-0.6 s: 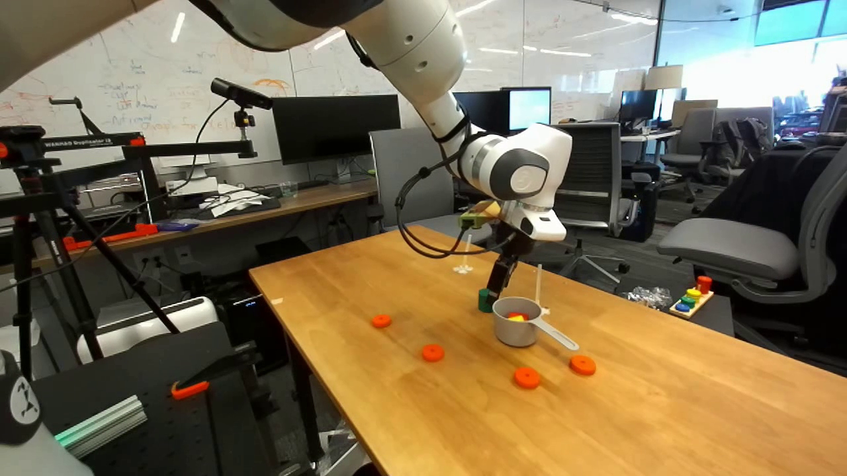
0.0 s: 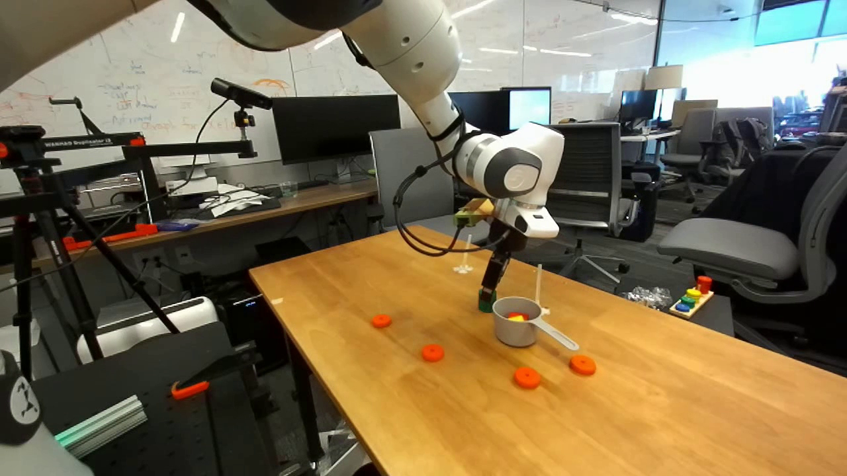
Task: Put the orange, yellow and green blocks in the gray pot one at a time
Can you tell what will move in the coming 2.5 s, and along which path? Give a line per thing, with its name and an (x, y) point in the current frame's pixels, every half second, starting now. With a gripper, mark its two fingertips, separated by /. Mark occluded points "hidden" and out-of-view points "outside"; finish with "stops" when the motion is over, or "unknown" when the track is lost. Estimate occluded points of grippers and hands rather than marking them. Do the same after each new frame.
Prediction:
green block: (487, 300) (489, 298) (494, 294) (504, 280) (512, 270) (511, 285)
gripper: (486, 301)/(495, 283) (487, 302)/(491, 292) (492, 296)/(495, 287) (500, 263)/(504, 255) (509, 275)/(514, 265) (507, 291)/(514, 281)

